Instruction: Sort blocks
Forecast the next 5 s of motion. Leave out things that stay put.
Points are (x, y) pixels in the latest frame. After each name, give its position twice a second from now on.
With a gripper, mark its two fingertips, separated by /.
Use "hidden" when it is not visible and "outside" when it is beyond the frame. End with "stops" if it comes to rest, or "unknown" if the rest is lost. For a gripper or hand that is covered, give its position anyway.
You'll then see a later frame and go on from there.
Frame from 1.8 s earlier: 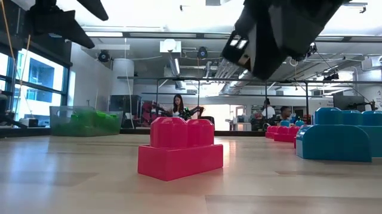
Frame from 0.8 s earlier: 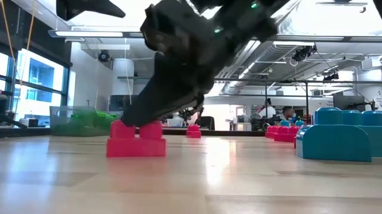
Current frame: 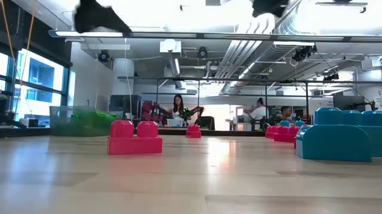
pink two-stud block: (135, 139) (135, 139) (132, 139) (127, 137) (119, 131) (78, 30) hidden hidden hidden hidden hidden
robot's left gripper: (131, 32)/outside (147, 109)/(160, 102) (144, 130)/(156, 129) (126, 152)/(141, 156) (126, 141)/(130, 141) (89, 37)/(91, 26) outside outside outside outside outside
robot's right gripper: (252, 21)/(252, 21) (280, 28)/(280, 28) (279, 30)/(279, 30) (279, 29)/(279, 29) (279, 29)/(279, 29) (267, 25)/(267, 25) (259, 28)/(259, 28) stops

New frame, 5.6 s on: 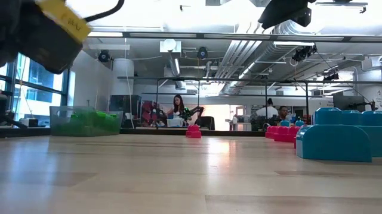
pink two-stud block: (313, 136) (313, 136) (313, 136) (313, 136) (313, 136) (313, 136) (313, 136) (310, 137) (232, 137) (113, 136) (77, 136)
robot's left gripper: outside (40, 121)/(41, 119) (22, 53)/(17, 50) outside outside (118, 19)/(133, 6) (173, 18)/outside (158, 47)/(167, 23) (110, 79)/(117, 64) (118, 75)/(122, 62) (81, 101)/(57, 96)
robot's right gripper: (262, 29)/(262, 29) (262, 30)/(262, 30) (263, 30)/(263, 30) (262, 31)/(262, 31) (257, 22)/(257, 22) (291, 91)/(291, 91) (357, 127)/(357, 127) (339, 145)/(339, 145) (278, 145)/(278, 145) (232, 110)/(232, 110) (259, 51)/(259, 51)

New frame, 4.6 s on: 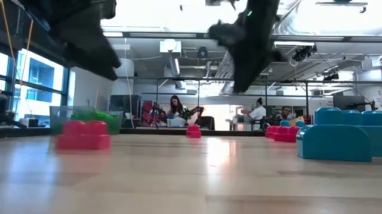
pink two-stud block: (84, 136) (76, 136) (76, 136) (72, 130) hidden hidden hidden hidden hidden hidden hidden
pink two-stud block: (288, 134) (288, 134) (288, 134) (288, 134) (288, 134) (288, 134) (288, 134) (288, 134) (276, 134) (247, 134) (225, 135)
robot's left gripper: (116, 78)/(119, 65) (88, 104)/(62, 102) (85, 153)/(61, 156) (70, 90)/(63, 83) outside outside (74, 27)/outside (177, 38)/(186, 19) (184, 57)/(192, 41) (168, 78)/(170, 69) (169, 87)/(172, 78)
robot's right gripper: (241, 94)/(241, 94) (263, 47)/(263, 47) (271, 42)/(271, 42) (269, 43)/(269, 43) (259, 48)/(259, 48) (259, 50)/(259, 50) (300, 72)/(300, 72) (302, 123)/(302, 123) (294, 138)/(294, 138) (268, 130)/(268, 130) (220, 115)/(220, 115)

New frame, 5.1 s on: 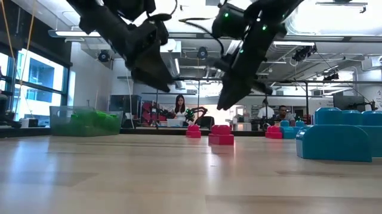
pink two-stud block: (221, 136) (221, 136) (217, 135) (206, 135) (201, 135) (198, 135) (197, 135) (197, 136) (194, 123) (158, 61) (58, 6)
robot's left gripper: (170, 91)/(173, 82) (170, 110)/(175, 100) (163, 104)/(165, 96) (153, 111)/(152, 106) (156, 109)/(156, 103) (162, 105)/(162, 98) (185, 105)/(187, 98) (206, 135)/(210, 135) (202, 144)/(204, 145) (176, 66)/(177, 63) (23, 3)/outside
robot's right gripper: (223, 110)/(223, 110) (232, 124)/(232, 124) (220, 129)/(220, 129) (202, 122)/(202, 122) (206, 126)/(206, 126) (200, 133)/(200, 133) (231, 105)/(231, 105) (255, 85)/(255, 85) (255, 86)/(255, 86) (253, 85)/(253, 85) (245, 81)/(245, 81)

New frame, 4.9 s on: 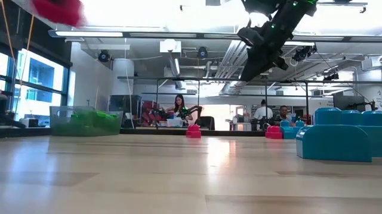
pink two-stud block: (193, 132) (193, 132) (193, 132) (193, 132) (193, 132) (193, 132) (191, 132) (190, 132) (190, 132) (188, 132) (183, 132)
robot's left gripper: (72, 25)/(68, 12) outside outside (146, 66)/(154, 56) (187, 112)/(196, 109) (192, 124)/(193, 124) (190, 125)/(190, 125) (175, 128)/(175, 128) (190, 106)/(190, 106) (191, 126)/(191, 126) (189, 130)/(189, 130)
robot's right gripper: (245, 81)/(245, 81) (245, 81)/(245, 81) (245, 82)/(245, 82) (242, 77)/(242, 77) (237, 59)/(237, 59) (236, 57)/(236, 57) stops

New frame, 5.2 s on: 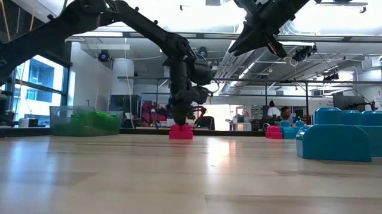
pink two-stud block: (181, 132) (178, 134) (173, 135) (173, 135) (173, 135) (173, 135) (173, 135) (147, 99) (76, 72) (4, 128) (15, 137)
robot's left gripper: (182, 132)/(182, 132) (183, 132)/(183, 132) (181, 120)/(181, 120) (166, 65)/(166, 65) (192, 70)/(189, 67) (188, 118)/(175, 116) (184, 147)/(172, 149) (169, 110)/(165, 109) (65, 50)/(54, 35) outside (37, 84)/(18, 65)
robot's right gripper: (233, 55)/(233, 55) (233, 55)/(233, 55) (238, 43)/(238, 43) (260, 24)/(260, 24) (261, 27)/(261, 27) (260, 30)/(260, 30) (262, 32)/(262, 32) (262, 32)/(262, 32) (252, 39)/(252, 40) (243, 57)/(243, 57) (243, 53)/(243, 53)

